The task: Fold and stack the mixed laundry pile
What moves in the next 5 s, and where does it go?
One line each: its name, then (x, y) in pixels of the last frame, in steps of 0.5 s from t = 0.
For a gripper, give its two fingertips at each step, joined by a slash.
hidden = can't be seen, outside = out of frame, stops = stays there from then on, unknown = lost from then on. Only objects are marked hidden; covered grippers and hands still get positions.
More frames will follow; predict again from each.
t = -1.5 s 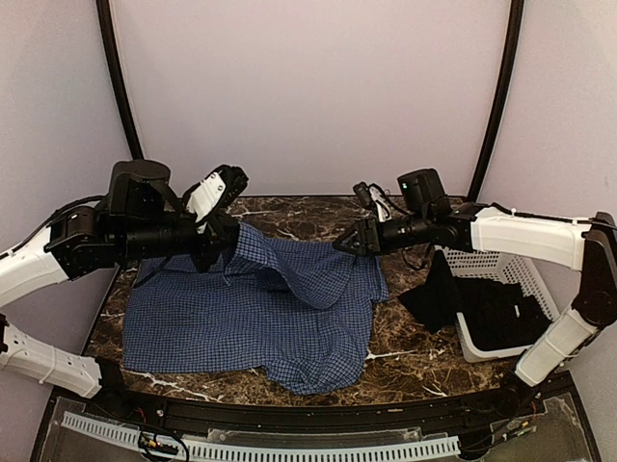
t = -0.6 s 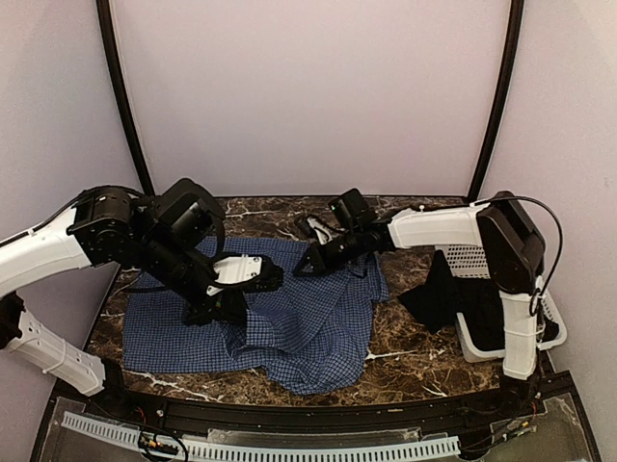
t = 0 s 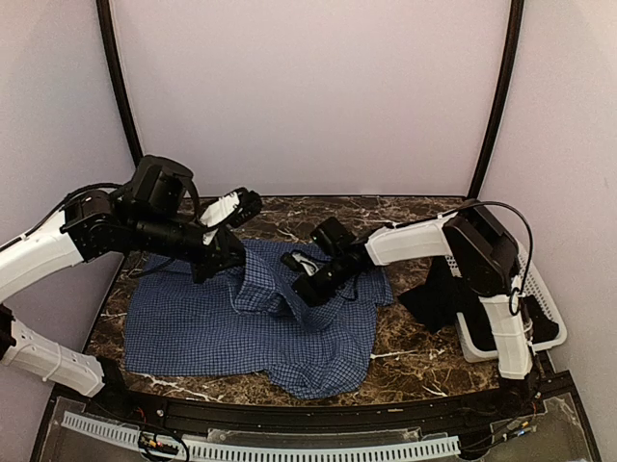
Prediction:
robot's left gripper: (253, 259)/(253, 260) (222, 226)/(222, 226) (194, 235)/(194, 235) (189, 238)/(190, 238) (192, 240)/(193, 240) (230, 194)/(231, 194) (272, 298)/(272, 298) (278, 280)/(278, 281) (233, 231)/(234, 232) (185, 232)/(186, 232) (176, 241)/(177, 240)
robot's right gripper: (286, 309)/(294, 308) (335, 234)/(348, 233) (336, 260)/(349, 257) (332, 261)/(344, 258) (333, 266)/(346, 261) (349, 226)/(362, 224) (316, 248)/(320, 247) (288, 303)/(291, 302) (319, 246)/(332, 242) (337, 266)/(350, 264) (340, 241)/(354, 238)

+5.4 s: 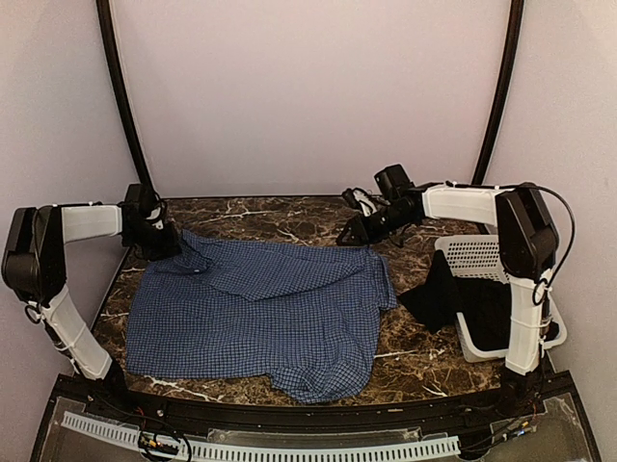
blue checked shirt: (258, 312) (259, 313) (268, 303) (279, 279) stops
robot's left gripper: (177, 253)/(181, 251) (158, 239)/(173, 233) (189, 262)/(201, 257) (212, 247)/(221, 242) (205, 244)/(217, 238) (206, 304)/(216, 298) (193, 292)/(199, 286) (168, 285)/(176, 274) (155, 318)/(162, 304) (152, 339)/(160, 327) (158, 336)/(164, 328)
robot's right gripper: (337, 244)/(346, 243) (336, 266)/(347, 264) (337, 267)/(347, 267) (350, 233)/(362, 235) (345, 208)/(359, 209) (362, 301)/(377, 301) (375, 314)/(390, 317) (371, 337)/(384, 340) (373, 334)/(373, 335) (375, 328)/(375, 328) (376, 327)/(376, 327)

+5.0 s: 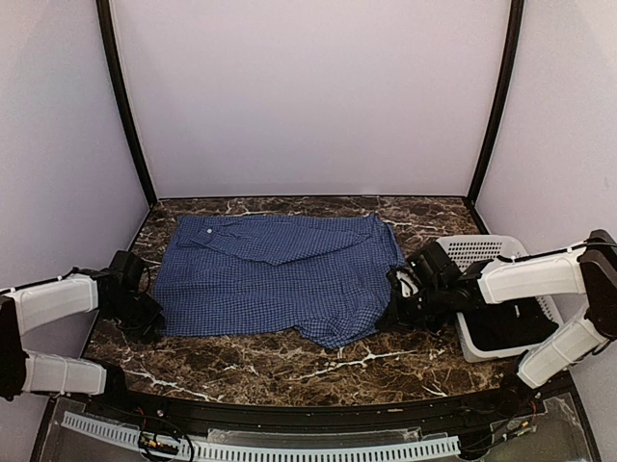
blue checked shirt: (279, 275) (279, 275) (280, 272) (280, 264) (281, 260) stops
robot's left gripper: (158, 335)/(164, 327) (160, 326)/(161, 326) (149, 295)/(149, 295) (163, 259)/(164, 259) (177, 252)/(177, 252) (168, 255)/(180, 244) (200, 262)/(217, 251) (253, 303)/(270, 303) (261, 306)/(276, 306) (269, 298)/(269, 298) (266, 289)/(267, 289)
robot's right gripper: (376, 327)/(376, 327) (378, 323)/(378, 323) (384, 310)/(384, 310) (374, 262)/(374, 262) (371, 253)/(371, 253) (367, 245)/(384, 249) (357, 279)/(371, 280) (333, 318)/(348, 320) (325, 320)/(334, 321) (329, 307)/(329, 307) (338, 287)/(339, 287)

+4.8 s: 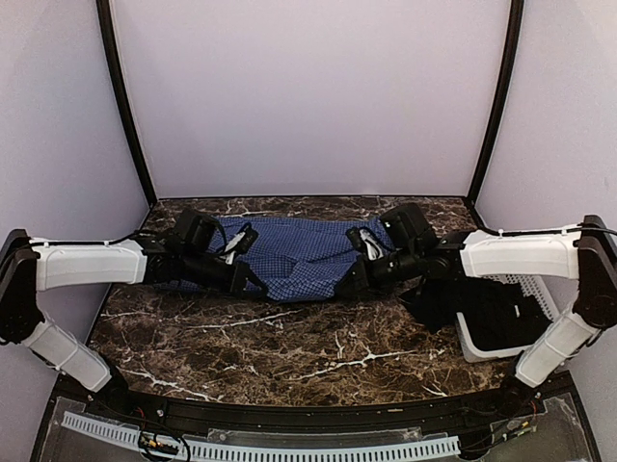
blue checked shirt: (280, 257) (278, 257) (278, 256) (278, 256) (275, 265) stops
robot's left gripper: (266, 291)/(266, 291) (274, 245)/(275, 245) (262, 230)/(267, 227) (215, 246)/(230, 237) (201, 286)/(213, 278) (213, 277)/(224, 269) (241, 297)/(251, 288) (248, 298)/(256, 289) (249, 288)/(254, 283) (251, 285)/(257, 279) (251, 242)/(251, 242)
robot's right gripper: (335, 291)/(335, 291) (343, 247)/(344, 247) (331, 225)/(343, 228) (355, 262)/(365, 262) (357, 291)/(367, 290) (345, 284)/(355, 283) (326, 275)/(336, 275) (337, 290)/(346, 289) (342, 301)/(351, 300) (344, 300)/(352, 299) (350, 285)/(360, 284)

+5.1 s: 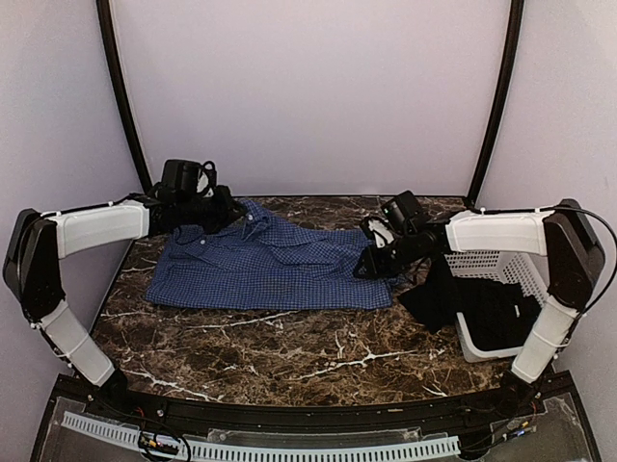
robot's left gripper: (247, 211)/(247, 211) (269, 153)/(269, 153) (270, 180)/(270, 179) (230, 217)/(230, 217) (204, 247)/(205, 246) (189, 261)/(196, 247) (194, 276)/(201, 264) (209, 279)/(215, 268) (216, 261)/(216, 260) (219, 199)/(219, 198) (205, 225)/(205, 224)
robot's right gripper: (354, 275)/(364, 274) (359, 261)/(368, 261) (350, 265)/(358, 266) (351, 278)/(358, 278) (359, 271)/(366, 271) (358, 266)/(367, 266) (357, 269)/(365, 269) (356, 271)/(365, 271) stops

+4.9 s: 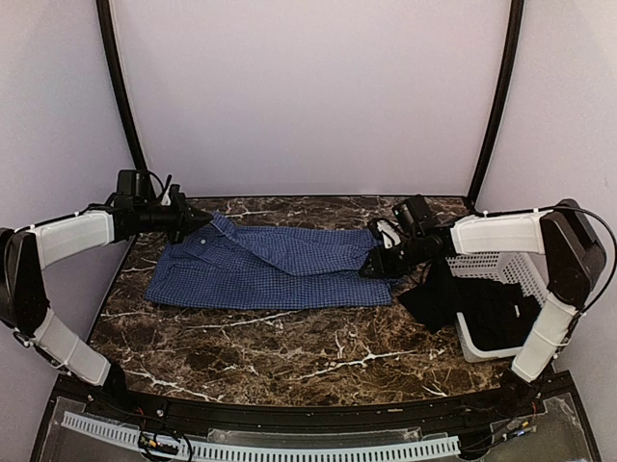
robot's left gripper: (211, 219)/(211, 218) (198, 252)/(201, 246) (186, 237)/(198, 228) (194, 270)/(204, 265) (187, 291)/(198, 285) (175, 268)/(188, 259) (161, 267)/(172, 255) (163, 278)/(174, 266) (166, 281)/(176, 269) (161, 276)/(170, 268) (162, 257)/(174, 256)
robot's right gripper: (359, 275)/(367, 275) (359, 276)/(368, 276) (341, 271)/(350, 270) (341, 291)/(349, 290) (361, 297)/(370, 295) (350, 272)/(359, 270) (313, 241)/(323, 239) (293, 247)/(304, 244) (293, 255)/(298, 253) stops

